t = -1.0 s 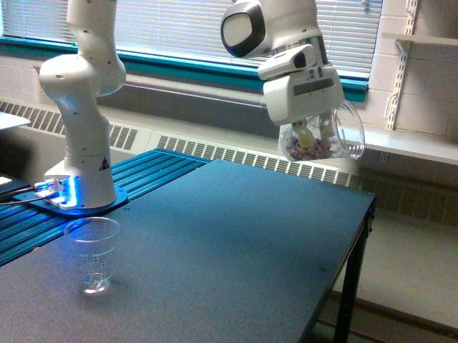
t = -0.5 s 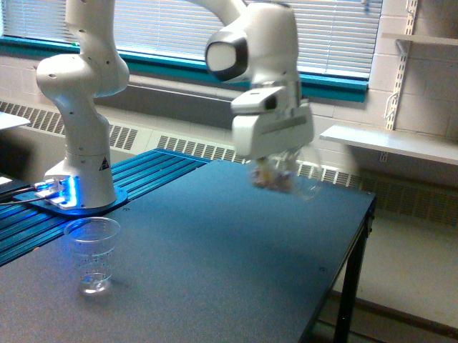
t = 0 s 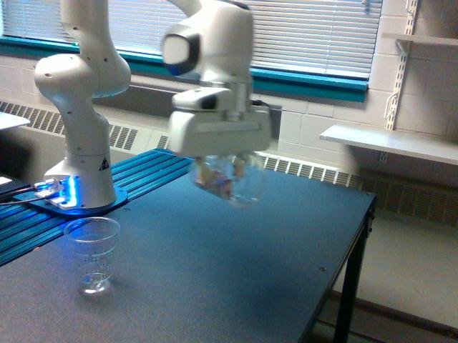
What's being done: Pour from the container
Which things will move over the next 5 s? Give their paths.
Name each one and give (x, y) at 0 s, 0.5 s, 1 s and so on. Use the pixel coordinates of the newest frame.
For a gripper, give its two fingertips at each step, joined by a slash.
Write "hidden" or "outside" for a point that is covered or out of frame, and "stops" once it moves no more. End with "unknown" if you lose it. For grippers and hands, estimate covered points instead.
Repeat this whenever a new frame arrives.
clear plastic container: (228, 177) (182, 168) (155, 141) (116, 148) (77, 154) (79, 167) (90, 180) (99, 189) (102, 190) (95, 191) (89, 191)
red and white wrapped candies: (214, 182) (170, 172) (147, 148) (114, 152) (81, 156) (84, 167) (95, 180) (103, 188) (106, 191) (101, 197) (89, 279)
gripper: (223, 174)/(227, 174) (178, 167)/(182, 167) (151, 142)/(155, 142) (113, 148)/(118, 149) (79, 150)/(83, 151) (74, 163)/(78, 164) (94, 172)/(98, 173) (102, 179)/(106, 180) (106, 180)/(110, 181) (101, 181)/(105, 182) (95, 180)/(100, 181)

